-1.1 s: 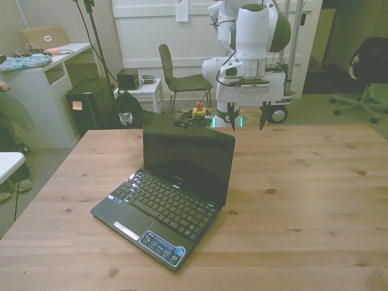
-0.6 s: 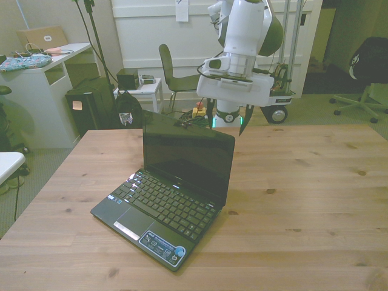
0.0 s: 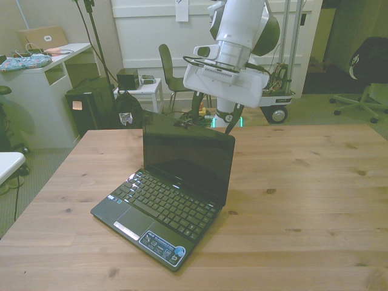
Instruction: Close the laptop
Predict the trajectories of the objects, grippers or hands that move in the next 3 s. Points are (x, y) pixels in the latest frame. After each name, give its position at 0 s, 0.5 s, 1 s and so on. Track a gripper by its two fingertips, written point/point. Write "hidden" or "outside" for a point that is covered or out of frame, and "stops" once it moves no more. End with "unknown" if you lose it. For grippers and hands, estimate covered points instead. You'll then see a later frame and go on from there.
black laptop: (169, 189) (169, 189) (169, 189) (166, 191) (162, 199) (157, 214) (156, 219)
gripper: (196, 125)/(223, 134) (189, 126)/(215, 136) (189, 128)/(203, 133) (176, 128)/(182, 130) (142, 134)/(142, 134) (124, 173)/(124, 173) (133, 198)/(133, 198)

